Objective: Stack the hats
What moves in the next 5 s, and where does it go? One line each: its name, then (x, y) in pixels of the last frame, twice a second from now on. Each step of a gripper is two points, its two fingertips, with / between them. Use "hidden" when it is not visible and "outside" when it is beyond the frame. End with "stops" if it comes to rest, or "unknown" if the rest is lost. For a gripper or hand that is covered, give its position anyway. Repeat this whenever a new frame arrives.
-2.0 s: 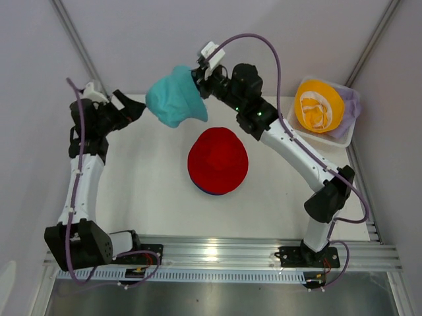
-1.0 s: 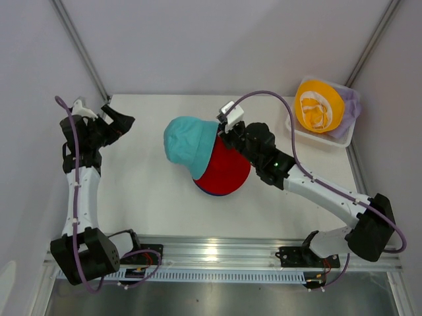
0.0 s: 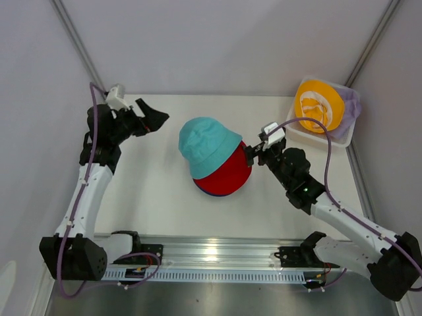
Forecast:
teal bucket hat: (208, 145) (208, 145) (208, 145) (207, 145) (205, 145) (208, 147) (217, 153) (225, 158) stops
robot's left gripper: (152, 120)/(168, 115) (186, 120)/(203, 121) (183, 122)/(201, 124) (184, 123)/(201, 125) (177, 122)/(195, 121) (156, 136)/(169, 125) (169, 143)/(177, 133) (182, 149)/(189, 140) (191, 153)/(195, 148) (193, 151)/(197, 149) (200, 151)/(201, 150)
robot's right gripper: (242, 144)/(263, 133) (256, 142)/(273, 146) (234, 133)/(241, 145) (229, 131)/(235, 141) (228, 135)/(228, 135) (230, 137)/(230, 137) (243, 155)/(243, 155) (254, 166)/(254, 166) (249, 166)/(249, 166) stops

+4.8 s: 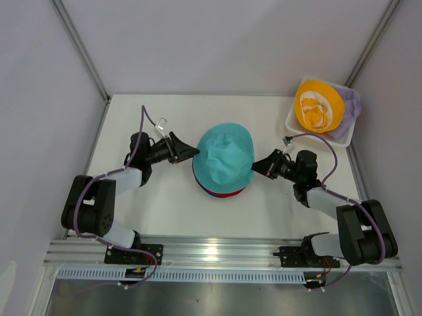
robot's left gripper: (196, 153)/(199, 151) (200, 148)/(200, 148) (194, 151)/(194, 151) (199, 155)/(199, 155) (196, 155)/(196, 155) (196, 148)/(196, 148) (196, 149)/(196, 149) (195, 148)/(195, 148) (192, 147)/(192, 147) (180, 146)/(193, 142) (149, 126)/(169, 121)
robot's right gripper: (249, 165)/(249, 165) (249, 162)/(249, 162) (251, 159)/(251, 159) (250, 164)/(250, 165) (265, 139)/(271, 143) (246, 134)/(253, 138) (245, 131)/(245, 131) (245, 139)/(245, 139) (244, 150)/(244, 150) (275, 104)/(291, 111) (335, 106)/(353, 119)

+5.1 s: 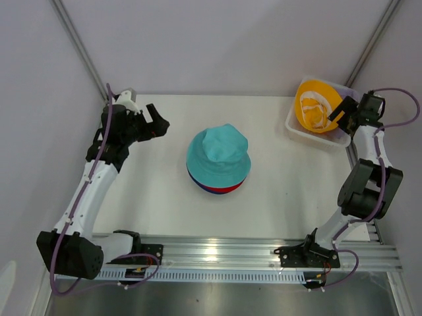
yellow bucket hat: (318, 107) (318, 107) (316, 100) (298, 92) (261, 99) (227, 105) (217, 107) (220, 106) (221, 122) (222, 135) (222, 148)
robot's left gripper: (147, 128)/(168, 123) (148, 131)/(168, 126) (147, 128)/(168, 123) (147, 99)/(168, 96) (150, 118)/(170, 115) (150, 119)/(170, 116) (149, 122)/(169, 118) (155, 119)/(173, 117) (157, 125)/(174, 121) (158, 128)/(175, 123) (161, 131)/(177, 125)
robot's right gripper: (331, 117)/(348, 130) (328, 125)/(339, 135) (330, 123)/(330, 123) (301, 65)/(301, 65) (254, 79)/(254, 79) (225, 95)/(225, 95) (207, 96)/(207, 96) (218, 88)/(218, 88) (214, 127)/(214, 127) (215, 153)/(215, 153) (204, 194)/(212, 169)

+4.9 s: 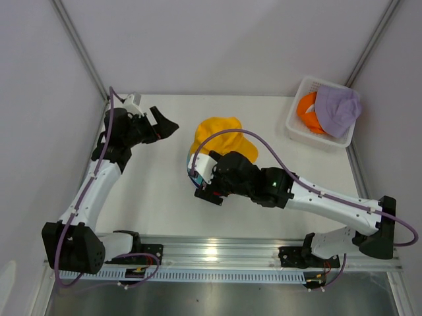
yellow bucket hat: (222, 148) (222, 149) (221, 150) (221, 150) (221, 150) (220, 151) (221, 157) stops
robot's left gripper: (161, 131)/(177, 125) (165, 136)/(180, 129) (167, 139)/(181, 132) (168, 138)/(181, 131) (168, 138)/(181, 131) (168, 137)/(181, 130) (179, 138)/(187, 132) (189, 151)/(195, 145) (191, 147)/(195, 143) (181, 141)/(189, 138) (189, 144)/(195, 140)
robot's right gripper: (204, 191)/(212, 168) (236, 134)/(257, 125) (252, 148)/(261, 163) (253, 143)/(256, 158) (248, 151)/(251, 160) (248, 161)/(248, 161) (246, 168)/(246, 168) (247, 166)/(247, 166) (246, 167)/(246, 167) stops

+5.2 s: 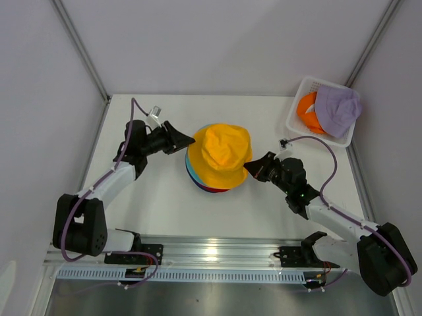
lavender bucket hat: (338, 111) (338, 111) (338, 111) (338, 111) (338, 111) (338, 111) (338, 111) (337, 111) (334, 107) (312, 84) (242, 69)
robot's left gripper: (191, 142)/(195, 140) (194, 144)/(194, 144) (185, 148)/(185, 148) (188, 152)/(188, 152) (185, 156)/(185, 156) (180, 158)/(183, 157) (155, 137)/(171, 132) (149, 136)/(167, 130) (150, 131)/(167, 126) (155, 120)/(171, 115) (172, 101)/(176, 93)
robot's right gripper: (244, 164)/(244, 164) (245, 163)/(245, 163) (246, 161)/(246, 161) (239, 161)/(239, 161) (248, 163)/(252, 164) (267, 118)/(282, 124) (319, 95)/(338, 104) (336, 98)/(351, 104) (344, 109)/(344, 109) (324, 68)/(324, 68) (238, 53)/(238, 53)

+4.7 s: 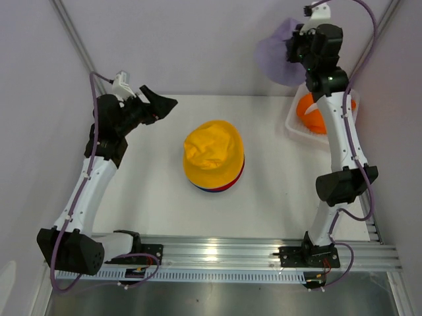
lavender bucket hat: (284, 54) (204, 82) (191, 96) (200, 97) (201, 103) (199, 111) (205, 129) (209, 142) stops
robot's left gripper: (163, 106)/(176, 100) (176, 104)/(176, 93) (174, 106)/(171, 97) (170, 114)/(167, 104) (190, 107)/(189, 101) (192, 111)/(192, 111) (199, 130)/(199, 130) (197, 149)/(197, 149) (192, 151)/(193, 150) (179, 149)/(188, 141) (173, 149)/(180, 142)
robot's right gripper: (288, 43)/(288, 43) (205, 68)/(205, 68) (195, 83)/(195, 83) (207, 77)/(207, 77) (200, 87)/(200, 87) (201, 111)/(201, 111) (205, 128)/(205, 128) (193, 146)/(211, 124) (241, 110)/(258, 108) (237, 128)/(247, 131) (235, 132)/(243, 136)

